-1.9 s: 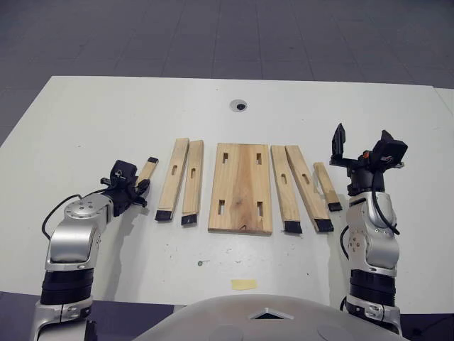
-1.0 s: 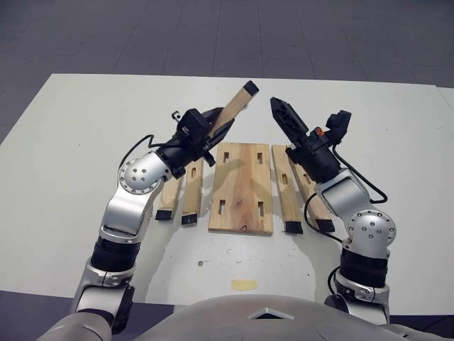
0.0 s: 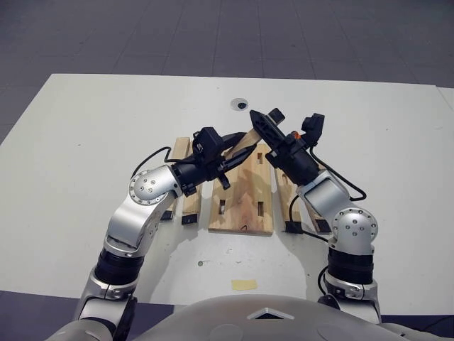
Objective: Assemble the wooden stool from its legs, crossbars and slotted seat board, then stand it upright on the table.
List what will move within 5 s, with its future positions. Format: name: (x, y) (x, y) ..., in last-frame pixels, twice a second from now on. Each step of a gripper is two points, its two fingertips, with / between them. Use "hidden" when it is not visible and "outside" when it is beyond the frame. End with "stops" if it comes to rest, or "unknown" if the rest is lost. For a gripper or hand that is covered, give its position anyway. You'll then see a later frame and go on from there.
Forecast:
short wooden crossbar with black tips: (253, 136) (253, 135) (317, 155) (313, 165) (309, 160) (304, 159) (301, 148) (304, 147) (306, 153) (304, 153) (299, 155)
slotted wooden leg: (286, 188) (286, 188) (286, 188) (287, 188) (293, 187) (294, 183) (292, 180) stops
left gripper: (246, 133)/(257, 145) (246, 131)/(257, 143) (180, 103)/(209, 117) (172, 104)/(211, 121) (174, 104)/(212, 122) (172, 105)/(209, 125) (172, 108)/(209, 129) (173, 110)/(209, 131) (174, 112)/(209, 133) (175, 113)/(210, 134) (177, 114)/(212, 135)
right gripper: (250, 110)/(259, 129) (254, 111)/(259, 124) (325, 135)/(332, 144) (319, 146)/(328, 153) (311, 140)/(320, 144) (301, 139)/(311, 141) (297, 127)/(306, 128) (302, 126)/(312, 127) (307, 133)/(316, 135) (303, 134)/(313, 135) (297, 136)/(307, 136)

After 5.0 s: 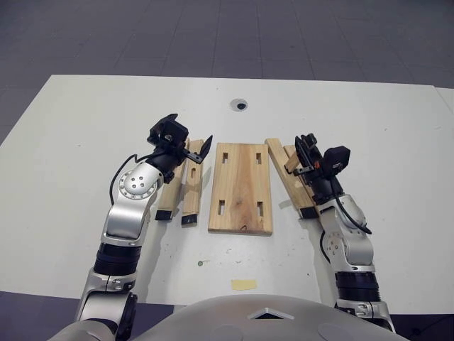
short wooden crossbar with black tips: (299, 155) (299, 152) (298, 153) (293, 150) (293, 149) (295, 148) (293, 148) (291, 148) (290, 147) (299, 132) (310, 112)
short wooden crossbar with black tip: hidden (328, 186) hidden (328, 186) (328, 186) (328, 186) (328, 186) (330, 185) (339, 181) hidden hidden
slotted wooden leg: (291, 178) (291, 177) (291, 177) (289, 174) (289, 173) (288, 172) (288, 172) (287, 172) (287, 171) (290, 154) (295, 132)
slotted wooden leg: (312, 188) (312, 188) (312, 188) (312, 188) (312, 188) (312, 188) (312, 188) (314, 187) (324, 181) stops
left gripper: (177, 114)/(212, 135) (177, 114)/(212, 135) (178, 113)/(213, 133) (180, 111)/(215, 131) (182, 109)/(217, 130) (182, 108)/(218, 129) (171, 114)/(208, 132) (164, 130)/(199, 147) (167, 134)/(202, 151) (169, 126)/(203, 137) (172, 115)/(204, 119)
right gripper: (297, 136)/(307, 136) (290, 142)/(308, 143) (282, 124)/(305, 119) (286, 48)/(333, 37) (269, 82)/(310, 71) (286, 85)/(325, 78) (327, 91)/(367, 90) (285, 183)/(312, 172) (283, 194)/(312, 185) (287, 181)/(314, 173) (292, 161)/(317, 155)

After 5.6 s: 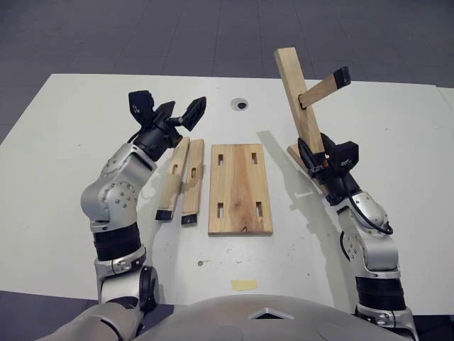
short wooden crossbar with black tips: (323, 89) (282, 97) (263, 106) (266, 103) (229, 77) (226, 94) (230, 122) (219, 108) (211, 102) (215, 124) (220, 136)
slotted wooden leg: (301, 105) (258, 107) (237, 114) (239, 112) (205, 93) (199, 102) (199, 118) (184, 102) (176, 96) (184, 119) (190, 131)
slotted wooden seat board: (239, 188) (239, 188) (239, 188) (239, 188) (239, 188) (239, 193) (238, 198) (243, 200) (247, 196) (251, 186) (253, 180)
left gripper: (175, 102)/(206, 97) (219, 94)/(236, 65) (214, 80)/(228, 53) (219, 75)/(227, 65) (179, 58)/(186, 49) (177, 69)/(185, 61) (186, 86)/(195, 81) (170, 66)/(179, 60) (160, 59)/(170, 53) (169, 85)/(178, 79) (177, 99)/(186, 94)
right gripper: (299, 138)/(321, 133) (265, 145)/(287, 133) (250, 152)/(270, 138) (252, 151)/(272, 138) (272, 163)/(295, 148) (266, 177)/(291, 158) (254, 192)/(280, 167) (245, 195)/(270, 168) (246, 185)/(271, 160) (259, 161)/(290, 140) (266, 146)/(301, 128)

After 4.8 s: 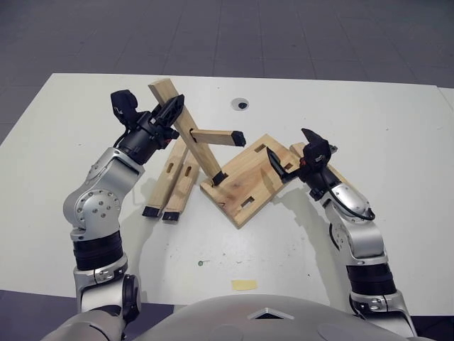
short wooden crossbar with black tips: (218, 137) (224, 136) (232, 153) (238, 168) (228, 159) (241, 157) (241, 155) stops
slotted wooden leg: (189, 132) (194, 129) (201, 131) (209, 137) (201, 135) (209, 137) (207, 136) stops
slotted wooden seat board: (253, 180) (253, 180) (253, 180) (252, 180) (248, 175) (250, 169) (250, 166) (250, 163) stops
left gripper: (175, 100)/(184, 95) (182, 96)/(192, 92) (186, 99)/(205, 99) (197, 110)/(219, 112) (188, 107)/(207, 109) (198, 112)/(216, 111) (198, 117)/(216, 119) (197, 123)/(216, 128) (180, 69)/(217, 79) (150, 92)/(193, 102) (141, 152)/(181, 162)
right gripper: (267, 147)/(302, 129) (264, 147)/(299, 128) (263, 147)/(298, 128) (263, 147)/(299, 129) (263, 146)/(299, 129) (265, 146)/(301, 129) (265, 145)/(302, 130) (266, 144)/(303, 131) (266, 145)/(303, 132) (266, 149)/(303, 137) (268, 155)/(304, 143)

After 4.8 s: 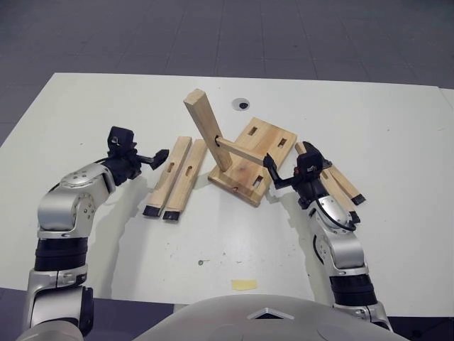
short wooden crossbar with black tips: (243, 153) (242, 152) (242, 152) (242, 152) (247, 155) (261, 161) (275, 168) (282, 171) stops
slotted wooden leg: (167, 177) (162, 176) (158, 175) (159, 174) (178, 159) (218, 127) (258, 95) (275, 84) (276, 87) (308, 77) (361, 59)
slotted wooden leg: (209, 132) (206, 132) (206, 132) (206, 132) (211, 136) (222, 147) (233, 158) (238, 163) stops
slotted wooden seat board: (253, 161) (251, 161) (251, 161) (251, 161) (253, 162) (258, 165) (262, 167) stops
left gripper: (128, 142)/(168, 151) (136, 160)/(174, 171) (134, 173)/(166, 185) (140, 179)/(162, 191) (158, 168)/(174, 179) (193, 142)/(209, 156) (229, 115)/(243, 133) (242, 106)/(257, 125) (242, 109)/(257, 126) (221, 95)/(243, 118) (186, 69)/(219, 102)
right gripper: (267, 153)/(304, 141) (268, 154)/(304, 143) (269, 153)/(305, 143) (268, 152)/(305, 143) (271, 136)/(303, 132) (276, 95)/(298, 103) (280, 54)/(293, 73) (286, 40)/(294, 61) (291, 45)/(298, 61) (330, 39)/(333, 54) (392, 27)/(390, 42)

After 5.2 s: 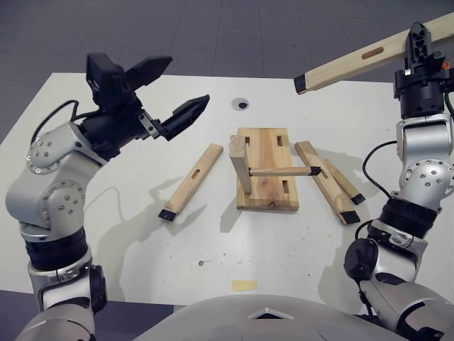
short wooden crossbar with black tips: (284, 171) (284, 171) (285, 173) (287, 171) (285, 153) (279, 134) (280, 134) (280, 133) (279, 132) stops
slotted wooden leg: (382, 52) (385, 58) (377, 63) (368, 68) (354, 79) (333, 98) (321, 107) (314, 112) (312, 111) (312, 108) (313, 104)
slotted wooden leg: (240, 164) (240, 164) (242, 169) (245, 169) (248, 157) (246, 144) stops
slotted wooden seat board: (265, 168) (265, 168) (263, 170) (263, 168) (259, 157) (250, 144) stops
left gripper: (172, 58)/(209, 96) (243, 123)/(255, 175) (240, 137)/(252, 177) (240, 143)/(253, 174) (242, 132)/(257, 159) (239, 122)/(257, 143) stops
right gripper: (417, 22)/(413, 38) (421, 27)/(416, 42) (410, 32)/(407, 46) (397, 36)/(397, 49) (371, 47)/(379, 58) (336, 72)/(355, 76) (320, 85)/(342, 87) (310, 92)/(332, 94) (308, 91)/(331, 94) (308, 88)/(332, 91) (309, 83)/(333, 85)

